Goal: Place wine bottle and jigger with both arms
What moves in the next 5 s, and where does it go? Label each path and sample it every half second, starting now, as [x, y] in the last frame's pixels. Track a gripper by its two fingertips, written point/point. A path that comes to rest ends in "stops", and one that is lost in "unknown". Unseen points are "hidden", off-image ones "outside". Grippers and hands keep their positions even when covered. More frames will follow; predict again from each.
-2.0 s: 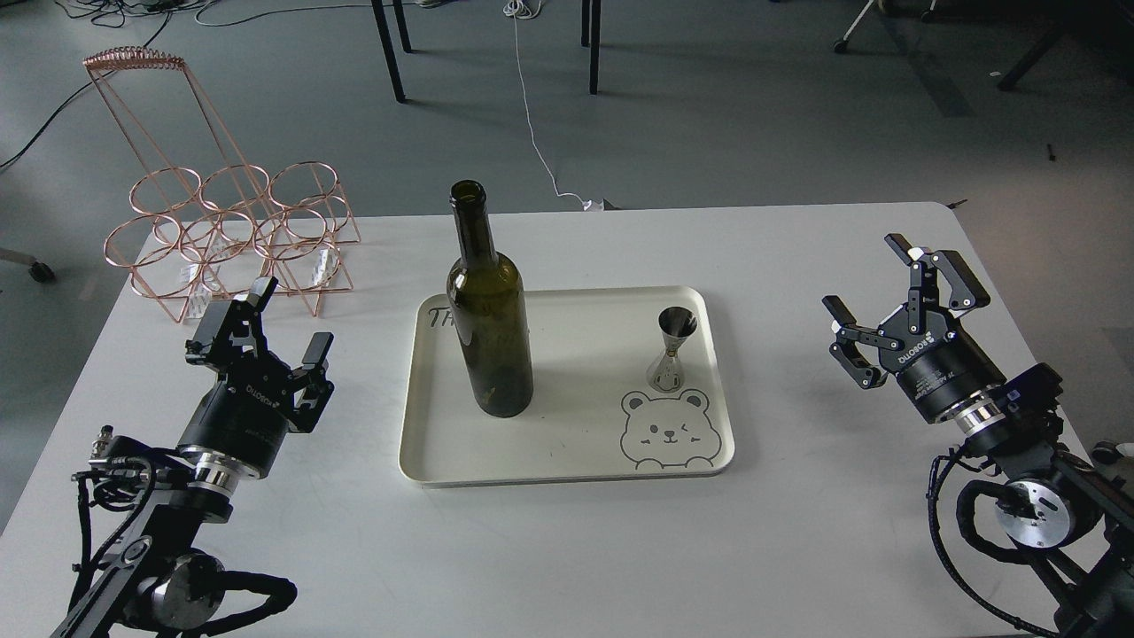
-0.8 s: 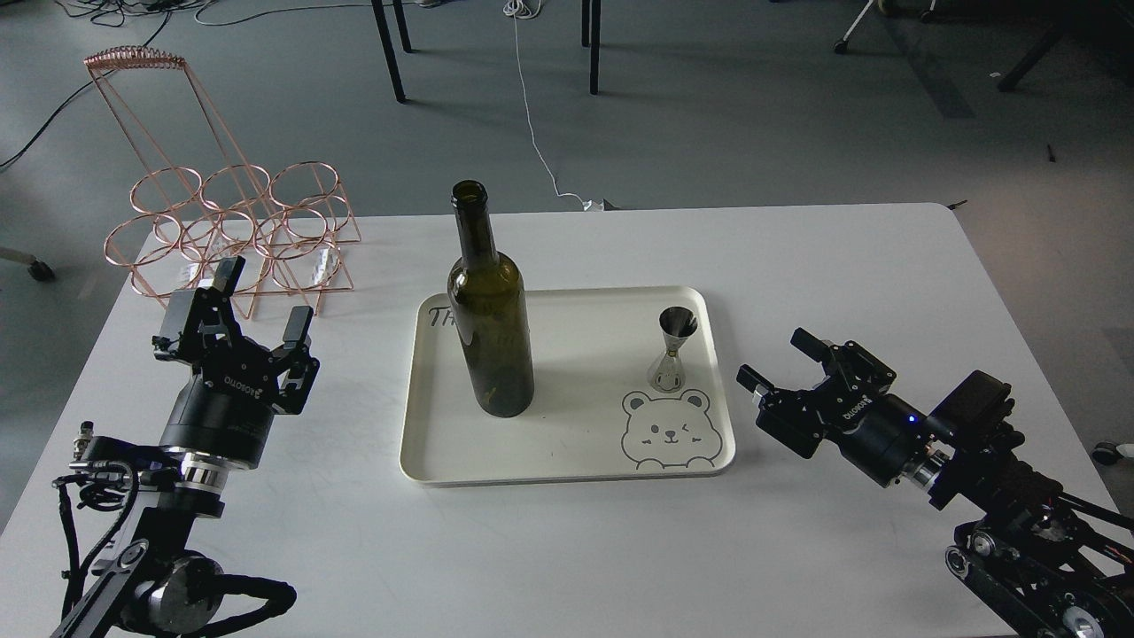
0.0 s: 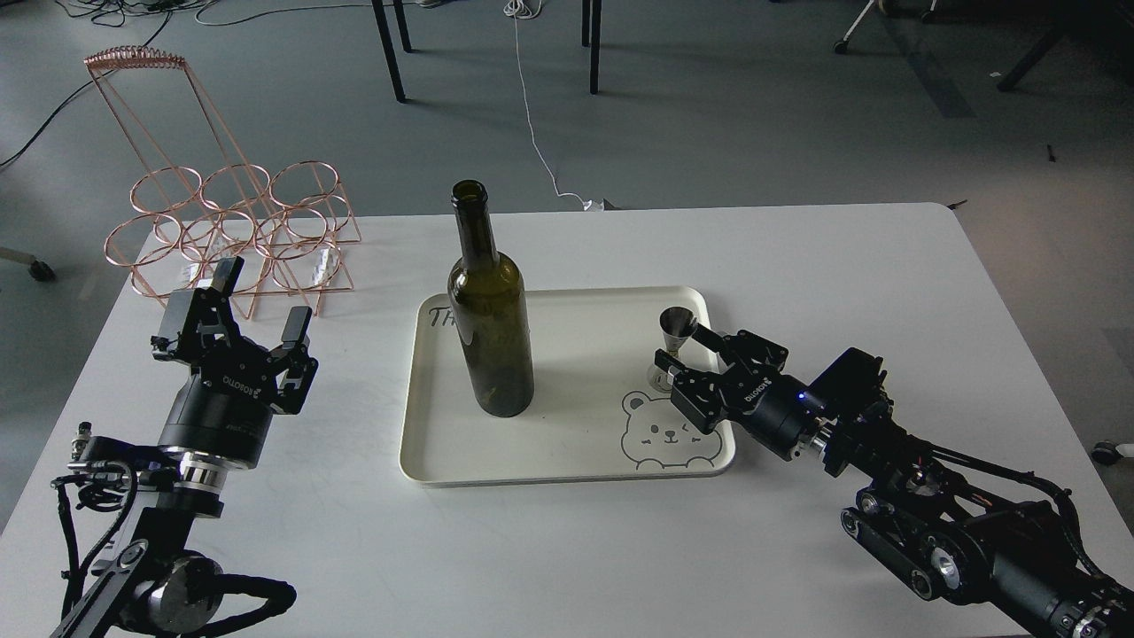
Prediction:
steel jigger: [672, 349] [672, 349] [689, 329] [800, 278] [880, 323] [888, 328] [885, 335] [884, 337] [884, 337] [884, 337] hidden
robot's left gripper: [232, 260]/[299, 305] [232, 259]/[299, 304] [231, 258]/[299, 303] [234, 258]/[301, 303] [236, 258]/[303, 303] [235, 258]/[302, 303] [236, 258]/[303, 303] [237, 258]/[304, 303] [242, 260]/[308, 305] [237, 252]/[304, 298] [226, 214]/[281, 261]
robot's right gripper: [659, 356]/[692, 332] [646, 343]/[660, 333] [653, 317]/[666, 307] [805, 263]/[820, 257] [875, 312]/[892, 309] [872, 311]/[892, 307] [862, 318]/[916, 310] [907, 346]/[970, 330] [900, 336]/[940, 340] [851, 115]/[814, 176] [805, 171]/[750, 233]

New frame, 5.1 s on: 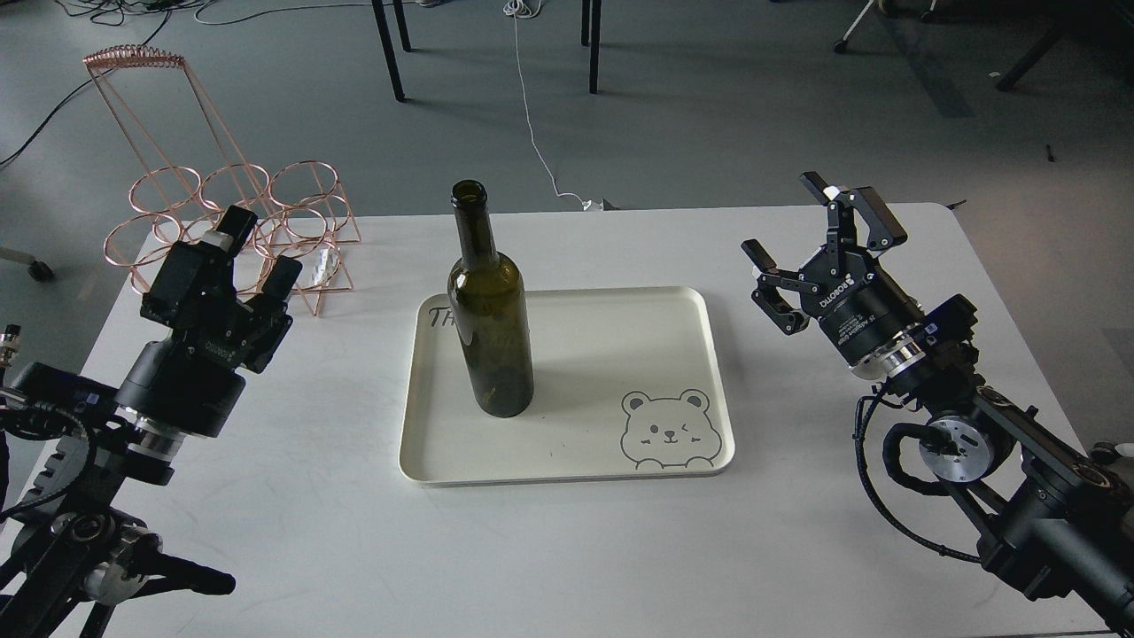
dark green wine bottle: [491, 314] [491, 314] [491, 314] [491, 314] [491, 314] [491, 314] [491, 314] [491, 314] [485, 275] [403, 159] [259, 100]
robot's left gripper: [254, 213]/[294, 257] [325, 211]/[279, 191] [459, 256]/[409, 183] [512, 266]/[465, 205] [508, 237]/[468, 192] [513, 238]/[479, 198] [521, 232]/[490, 196] [524, 237]/[500, 208] [519, 225]/[507, 212] [420, 22]/[405, 6] outside
robot's right gripper: [810, 179]/[752, 240] [808, 224]/[747, 278] stops

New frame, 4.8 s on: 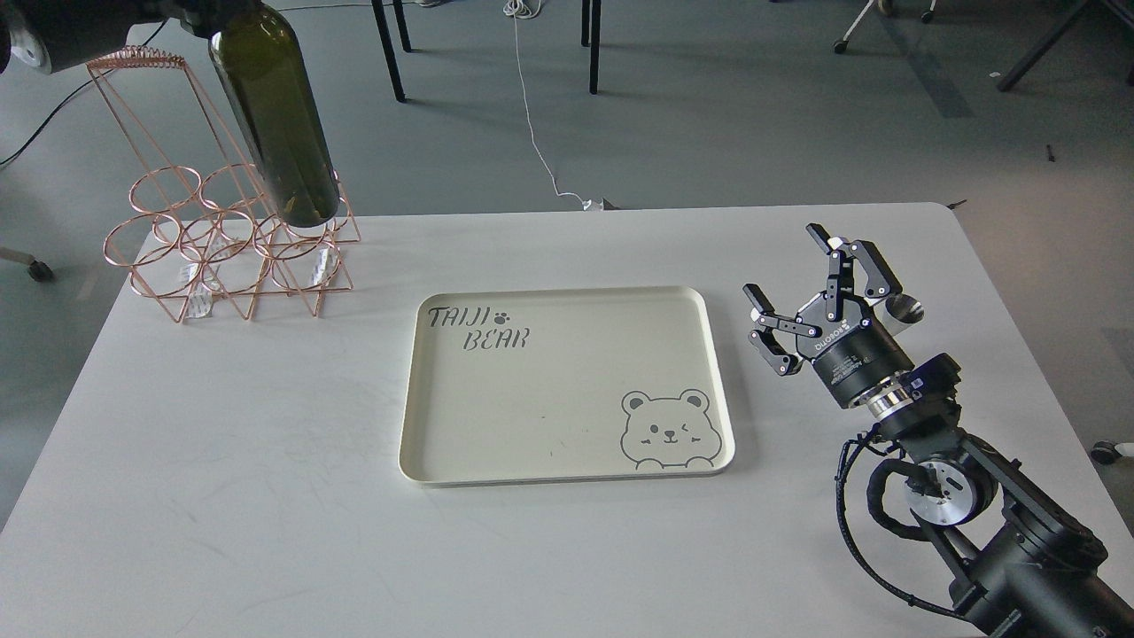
dark green wine bottle: [268, 92] [238, 117] [240, 123] [247, 127] [253, 132] [260, 148] [269, 170] [278, 191] [282, 200] stops
robot's left gripper: outside outside outside outside outside [256, 18]/[235, 11] [266, 63]/[243, 55] [275, 92]/[251, 84] [290, 111]/[232, 93] [275, 111]/[268, 108] [271, 109]/[266, 108]

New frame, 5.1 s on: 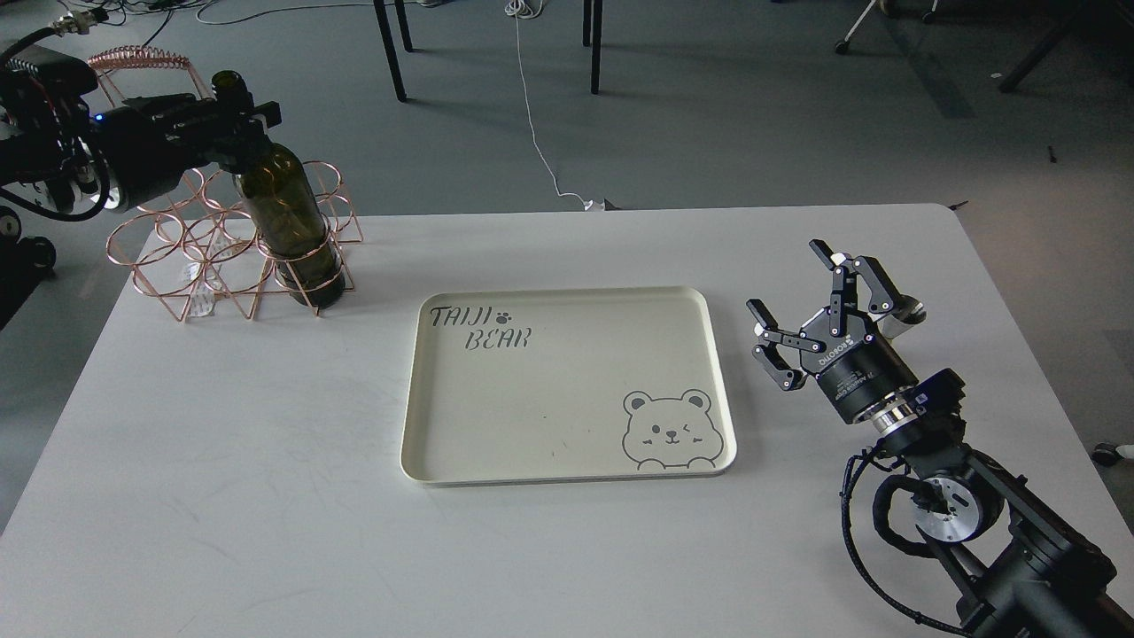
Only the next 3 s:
robot's left gripper: [287, 116]/[243, 101] [284, 110]/[249, 98] [266, 106]/[266, 106] [295, 112]/[229, 89] [286, 74]/[217, 50] outside outside/[353, 11]
robot's right gripper: [818, 241]/[758, 295] [817, 241]/[757, 295] [817, 241]/[757, 294] [817, 241]/[757, 295] [816, 242]/[756, 296] [825, 235]/[762, 288] [815, 212]/[752, 266]

